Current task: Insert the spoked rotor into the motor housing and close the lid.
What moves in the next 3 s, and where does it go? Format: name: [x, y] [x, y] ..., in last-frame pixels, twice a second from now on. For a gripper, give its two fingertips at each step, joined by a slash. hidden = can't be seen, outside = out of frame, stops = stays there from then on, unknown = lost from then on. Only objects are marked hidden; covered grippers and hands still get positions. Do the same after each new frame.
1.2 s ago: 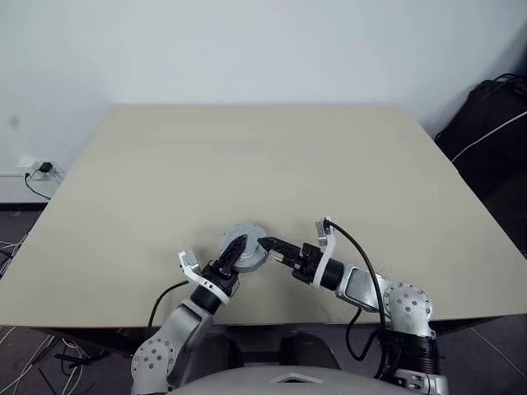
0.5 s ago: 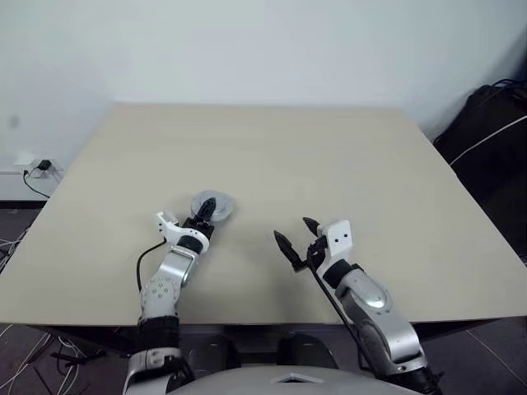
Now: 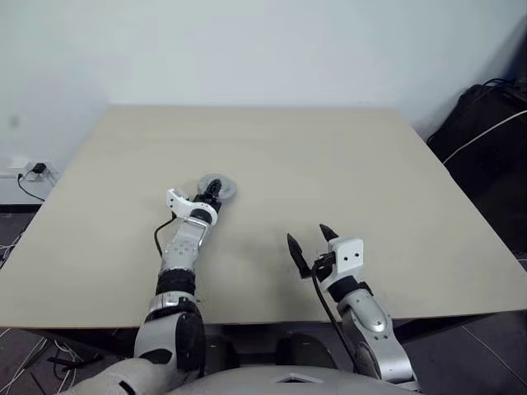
grey round motor housing with lid: [217, 189] [222, 198] [217, 211] [221, 207] stops
left gripper: [217, 179]/[218, 195] [226, 179]/[216, 201] [220, 203]/[212, 225] [198, 237]/[167, 246] [202, 232]/[167, 232] stops
right gripper: [287, 233]/[319, 224] [287, 232]/[319, 223] [289, 235]/[320, 229] [310, 235]/[343, 234] [315, 237]/[348, 236] [308, 237]/[344, 234] [308, 236]/[343, 234]

